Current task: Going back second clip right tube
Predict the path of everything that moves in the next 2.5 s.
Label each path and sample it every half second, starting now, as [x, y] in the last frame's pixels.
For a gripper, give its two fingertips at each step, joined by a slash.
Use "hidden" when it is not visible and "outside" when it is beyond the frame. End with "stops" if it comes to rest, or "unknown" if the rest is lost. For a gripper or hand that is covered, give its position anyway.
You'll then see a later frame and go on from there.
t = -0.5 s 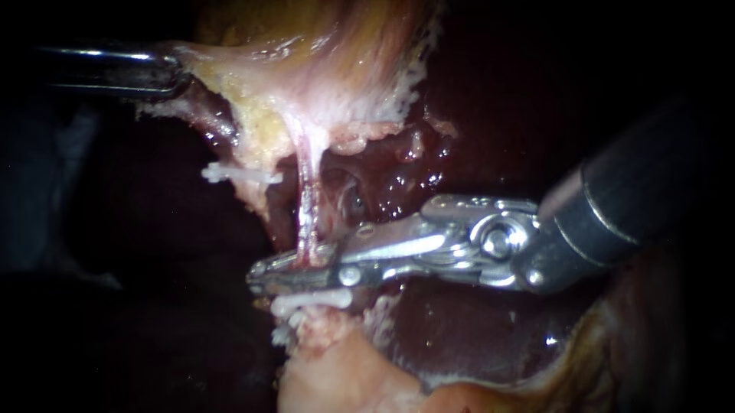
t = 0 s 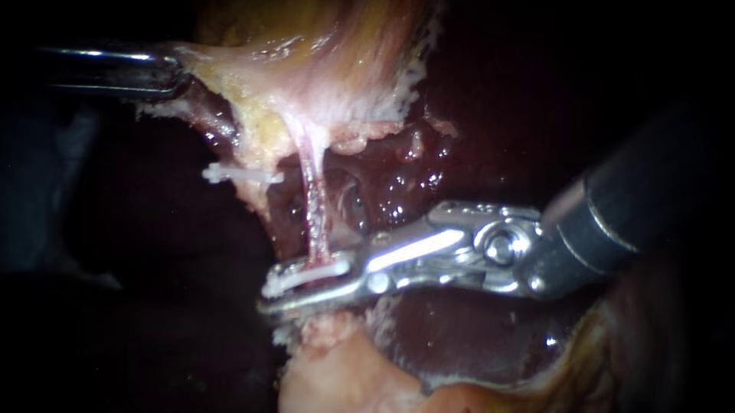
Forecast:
white surgical clip: [307, 276] [306, 255] [305, 252] [308, 252] [318, 252] [327, 252]
yellowish gallbladder: [303, 76] [303, 76] [303, 76] [308, 77] [320, 80] [330, 85]
left gripper: [187, 57]/[188, 84] [187, 57]/[188, 84] [187, 57]/[188, 84] [194, 60]/[195, 87] [216, 71]/[216, 98] [240, 85]/[238, 111]
right gripper: [270, 272]/[258, 307] [300, 229]/[279, 287] [359, 206]/[348, 273] [426, 187]/[424, 262] [441, 185]/[442, 262] [441, 185]/[442, 262]

